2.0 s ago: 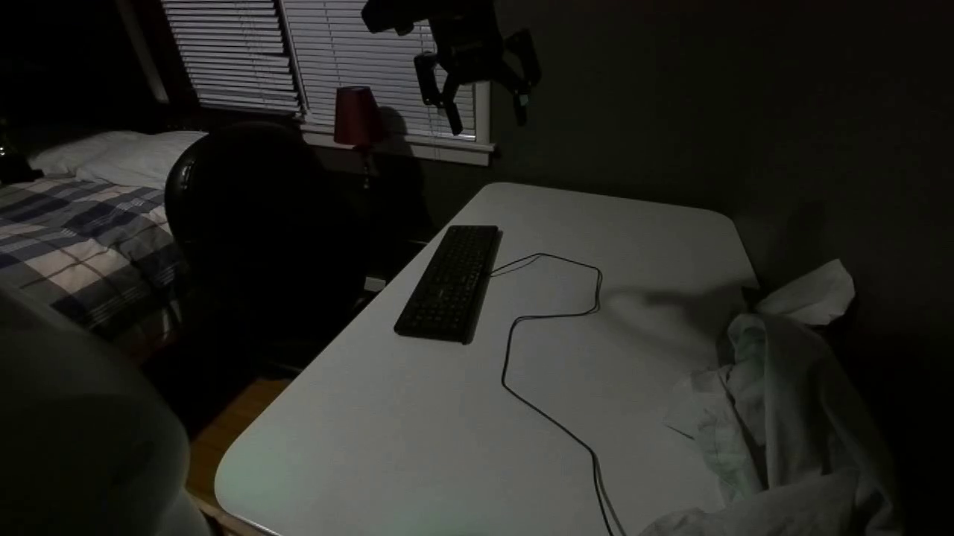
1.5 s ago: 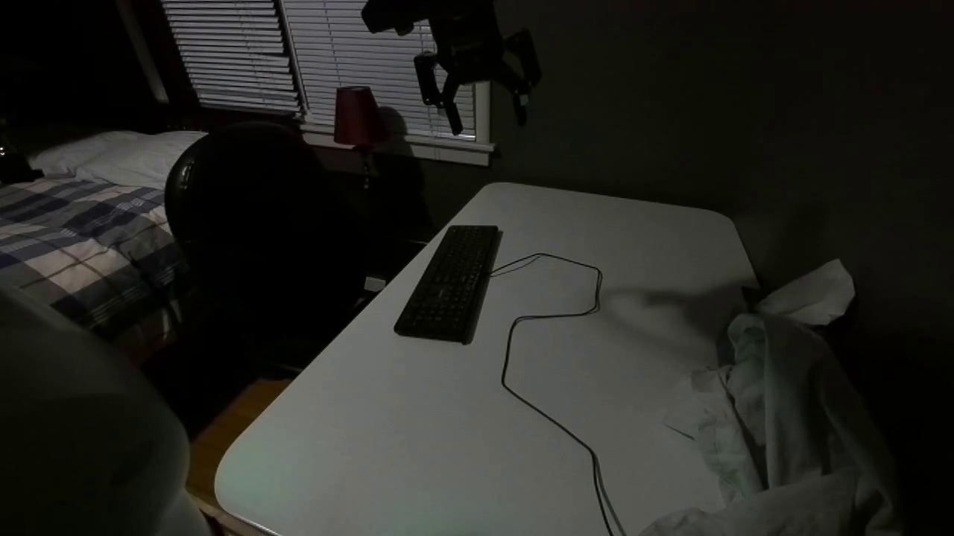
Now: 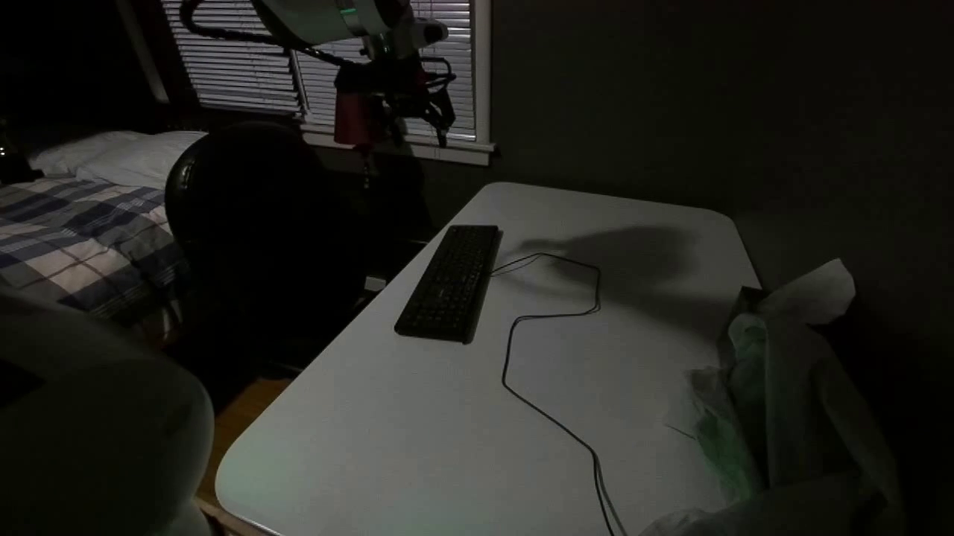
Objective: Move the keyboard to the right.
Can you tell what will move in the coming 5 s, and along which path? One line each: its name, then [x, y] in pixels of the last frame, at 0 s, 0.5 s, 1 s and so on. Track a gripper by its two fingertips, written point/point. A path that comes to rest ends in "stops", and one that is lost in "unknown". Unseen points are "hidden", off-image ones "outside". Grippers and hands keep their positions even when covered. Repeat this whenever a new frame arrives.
gripper: [443, 146]/[402, 146] [470, 167]/[438, 163] [485, 183]/[459, 178] [485, 181]/[459, 176] [477, 194]/[452, 188] [485, 212]/[462, 203] [502, 224]/[480, 215] [503, 233]/[483, 222] stops

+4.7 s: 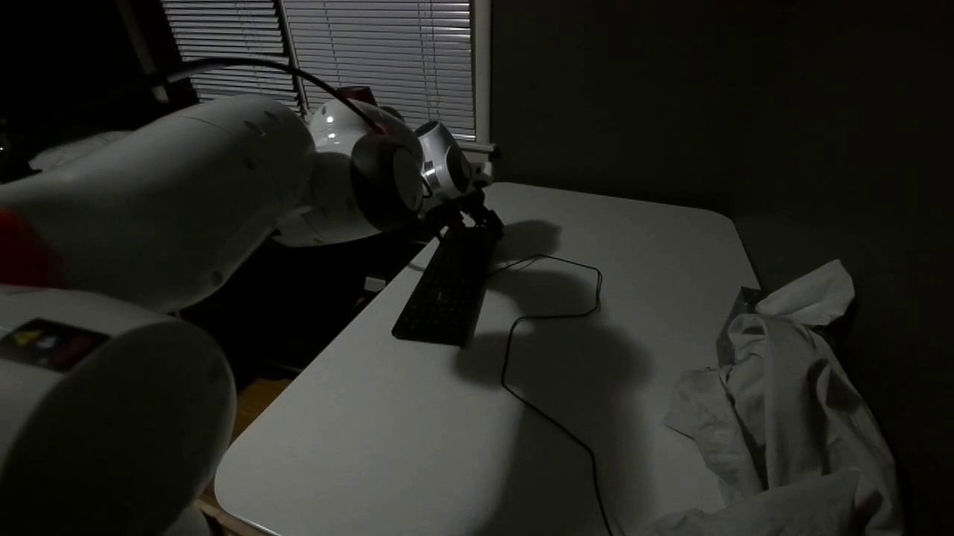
gripper: [500, 235]/[481, 225] [501, 236]/[481, 227] [504, 239]/[484, 231] [522, 243]/[502, 235] [538, 269]/[517, 263] [533, 260]/[513, 253] [516, 229]/[495, 217] [502, 233]/[480, 221] [491, 220]/[463, 211] [492, 222]/[463, 216] [496, 224]/[467, 219]

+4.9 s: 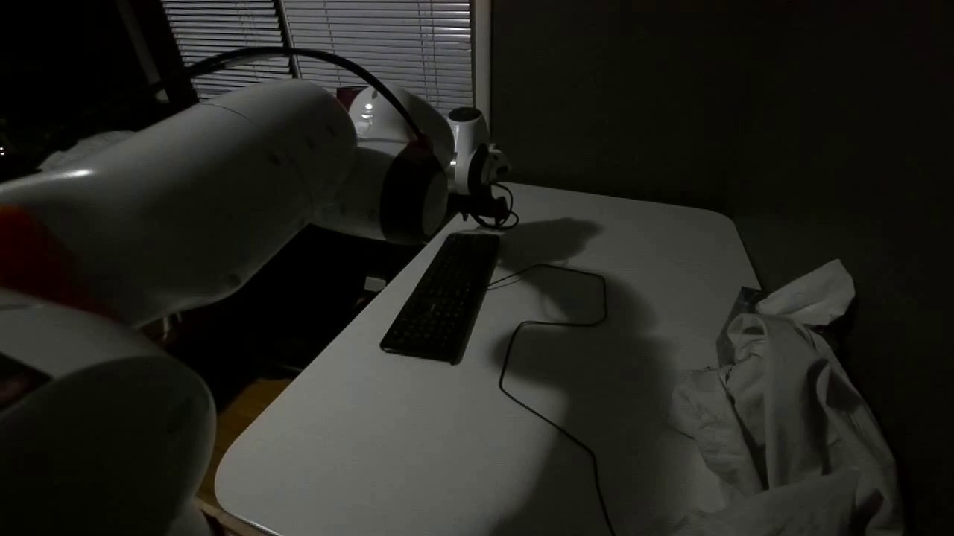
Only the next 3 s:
black wired keyboard: [446, 295] [446, 295] [446, 295] [441, 305] [433, 318] [425, 330] [422, 332]
gripper: [496, 224]/[467, 219] [496, 231]/[467, 226] [497, 233]/[467, 228] [501, 240]/[471, 237] [507, 251]/[478, 248] [507, 260]/[478, 256] [499, 240]/[472, 228]

